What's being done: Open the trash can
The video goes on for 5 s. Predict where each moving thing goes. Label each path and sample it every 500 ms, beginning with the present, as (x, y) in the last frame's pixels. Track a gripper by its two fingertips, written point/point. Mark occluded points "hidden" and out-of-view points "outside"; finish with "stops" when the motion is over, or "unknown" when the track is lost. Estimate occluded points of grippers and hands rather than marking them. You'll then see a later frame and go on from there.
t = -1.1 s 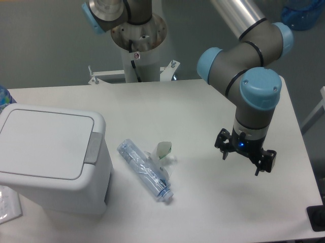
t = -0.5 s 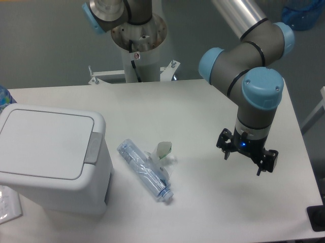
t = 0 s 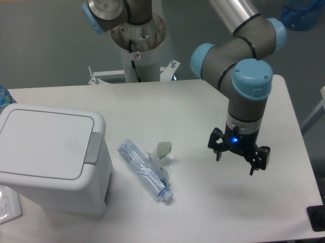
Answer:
white trash can lid: (45, 144) (45, 144) (45, 144) (45, 144) (45, 144) (45, 144) (45, 144) (44, 142) (34, 137) (5, 127) (5, 128)
gripper: (252, 171)/(221, 158) (229, 173)/(194, 162) (189, 165)/(150, 154) (147, 166)/(108, 155) (146, 166)/(106, 154) (140, 163)/(100, 152) (135, 164)/(97, 154) (137, 165)/(99, 156) (136, 164)/(98, 155) (136, 164)/(96, 154) (228, 175)/(186, 168)

